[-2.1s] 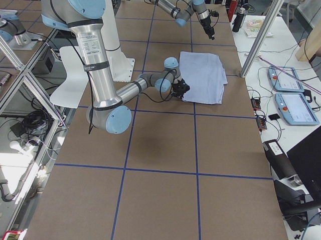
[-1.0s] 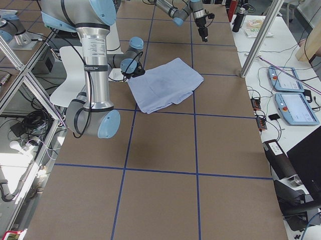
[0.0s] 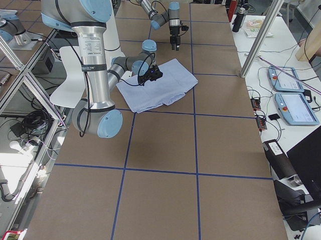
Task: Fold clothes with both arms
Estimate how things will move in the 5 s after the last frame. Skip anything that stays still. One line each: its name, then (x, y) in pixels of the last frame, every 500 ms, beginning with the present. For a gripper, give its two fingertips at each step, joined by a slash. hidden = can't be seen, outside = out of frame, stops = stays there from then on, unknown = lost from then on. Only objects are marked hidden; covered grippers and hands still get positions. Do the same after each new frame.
light blue shirt: (157, 86) (157, 86) (157, 86) (157, 86) (157, 86) (158, 86) (168, 82) (177, 77) (182, 76) stops
robot's left gripper: (174, 50)/(178, 51) (170, 55)/(173, 56) (170, 58)/(173, 59) (172, 59)/(174, 61) (173, 60)/(175, 62) (175, 60)/(176, 60) (188, 56)/(188, 56) (210, 55)/(210, 55) (215, 54)/(217, 56) (210, 49)/(213, 51) (206, 48)/(208, 49)
robot's right gripper: (151, 80)/(140, 84) (176, 83)/(166, 90) (183, 85)/(173, 93) (185, 89)/(175, 96) (186, 90)/(177, 96) (187, 89)/(178, 96) (188, 89)/(178, 96) (187, 87)/(178, 94) (180, 78)/(171, 85) (167, 77)/(158, 83) (158, 79)/(148, 84)

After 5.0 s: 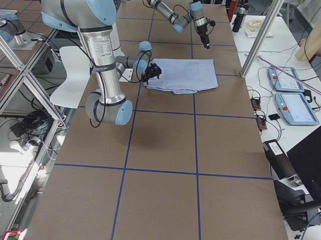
robot's left gripper: (206, 48)/(208, 49) (205, 48)/(208, 49) (205, 48)/(208, 49) (205, 48)/(208, 48) (205, 48)/(208, 48) (205, 48)/(208, 49) (205, 48)/(208, 49) (201, 47)/(204, 47) (177, 48)/(180, 47) (157, 55)/(160, 54) (149, 59)/(152, 59)
robot's right gripper: (158, 79)/(149, 84) (154, 80)/(144, 85) (154, 79)/(144, 84) (153, 81)/(143, 85) (154, 82)/(144, 87) (153, 84)/(145, 88) (150, 85)/(148, 86) (149, 84)/(149, 84) (145, 81)/(145, 82) stops

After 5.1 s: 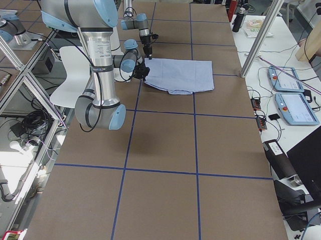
light blue shirt: (179, 76) (179, 76) (181, 75) (183, 75) (186, 74) (191, 74) (196, 75) (198, 75) stops
robot's left gripper: (149, 60)/(151, 60) (148, 61)/(149, 61) (147, 59)/(147, 59) (152, 48)/(152, 48) (173, 45)/(173, 45) (185, 47)/(185, 47) (197, 53)/(197, 53) (205, 55)/(205, 55) (211, 53)/(214, 53) (214, 49)/(219, 49) (211, 44)/(215, 44)
robot's right gripper: (145, 81)/(144, 81) (145, 80)/(144, 81) (145, 79)/(145, 79) (154, 70)/(153, 71) (175, 71)/(175, 71) (192, 72)/(192, 72) (203, 75)/(202, 76) (210, 79)/(208, 80) (219, 79)/(212, 83) (224, 78)/(215, 85) (225, 88)/(218, 97)

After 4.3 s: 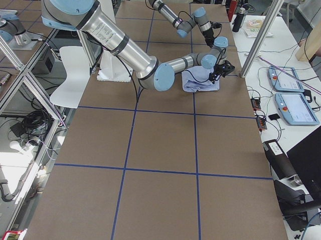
robot's left gripper: (213, 50)/(218, 50) (214, 47)/(218, 47) (209, 39)/(211, 39) (206, 25)/(206, 27) (205, 9)/(203, 13) outside/(198, 0) outside outside stops
robot's right gripper: (223, 77)/(213, 83) (225, 83)/(217, 91) (226, 97)/(220, 107) (225, 117)/(222, 129) (212, 139)/(211, 155) (189, 150)/(189, 167) (176, 144)/(175, 162) (175, 145)/(174, 162) (177, 145)/(176, 162) (180, 142)/(178, 159) (180, 140)/(179, 157)

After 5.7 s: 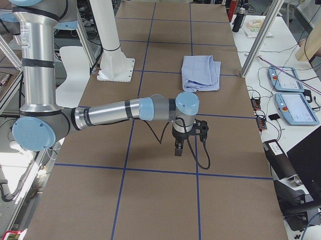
robot's right gripper: (179, 137)/(177, 154) (178, 137)/(177, 154) (178, 136)/(176, 153) (177, 136)/(176, 153) (177, 137)/(176, 153) (176, 136)/(175, 153) (176, 136)/(175, 153) (176, 136)/(174, 153) (176, 136)/(175, 153) (175, 142)/(175, 158) (173, 144)/(173, 160)

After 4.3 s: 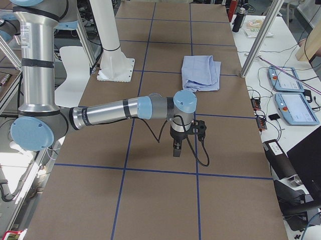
robot's right gripper: (176, 139)/(176, 155) (174, 144)/(174, 160) (173, 142)/(173, 158) (173, 142)/(173, 158) (173, 141)/(174, 158) (174, 145)/(175, 162) (175, 145)/(176, 162) stops

